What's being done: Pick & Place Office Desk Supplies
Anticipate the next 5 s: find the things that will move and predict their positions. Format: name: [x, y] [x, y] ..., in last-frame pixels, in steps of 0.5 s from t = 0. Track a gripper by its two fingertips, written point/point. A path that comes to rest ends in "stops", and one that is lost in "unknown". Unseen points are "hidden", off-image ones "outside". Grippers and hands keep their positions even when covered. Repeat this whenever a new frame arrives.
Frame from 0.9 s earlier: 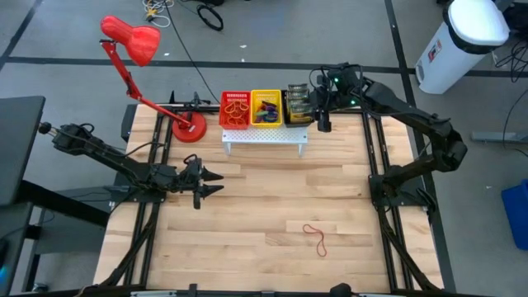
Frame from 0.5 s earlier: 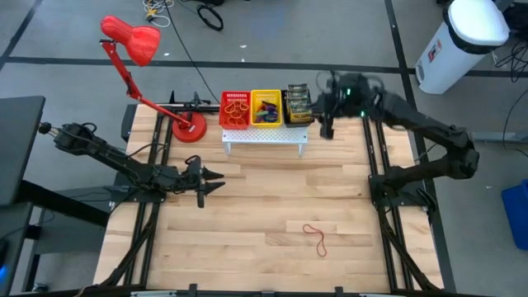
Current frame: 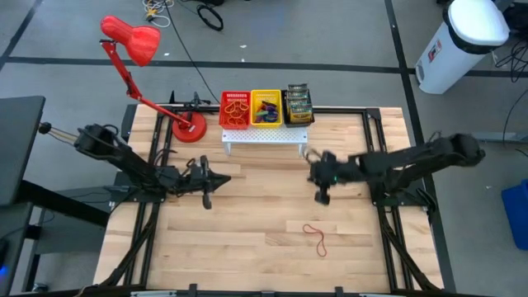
red rubber band: [316, 238] [316, 238] hidden hidden hidden hidden [258, 190] [239, 144] [231, 107] stops
robot's left gripper: [231, 177]/[231, 178] [232, 178]/[233, 179] [233, 178]/[234, 179] [237, 177]/[237, 178] [260, 190]/[260, 199] [261, 190]/[261, 199] [258, 191]/[258, 191] [242, 141]/[243, 141] [233, 98]/[233, 98] [234, 97]/[234, 97] [233, 101]/[237, 107]
robot's right gripper: [307, 178]/[307, 177] [317, 229]/[318, 223] [317, 236]/[319, 230] [310, 221]/[311, 221] [277, 197]/[277, 196] [270, 196]/[270, 196] [266, 195]/[268, 190] [271, 193]/[273, 188] stops

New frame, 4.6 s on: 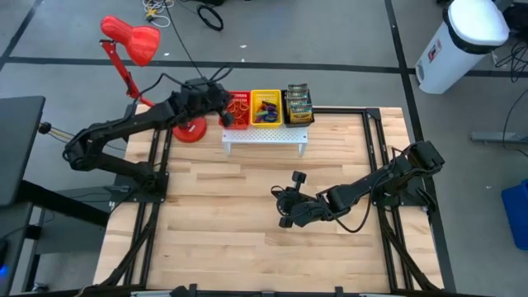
robot's left gripper: [234, 96]/[234, 96] [231, 104]/[235, 112] [234, 115]/[236, 125] [240, 154]/[240, 154] [230, 158]/[230, 158] [219, 156]/[219, 156] [212, 152]/[212, 152] [204, 154]/[204, 154] stops
robot's right gripper: [273, 192]/[273, 192] [273, 192]/[273, 192] [273, 196]/[273, 195] [288, 185]/[288, 185] [318, 162]/[318, 162] [330, 159]/[330, 159] [333, 157]/[333, 157] [333, 155]/[333, 155] [333, 153]/[333, 153] [334, 148]/[334, 148] [334, 147]/[335, 145]

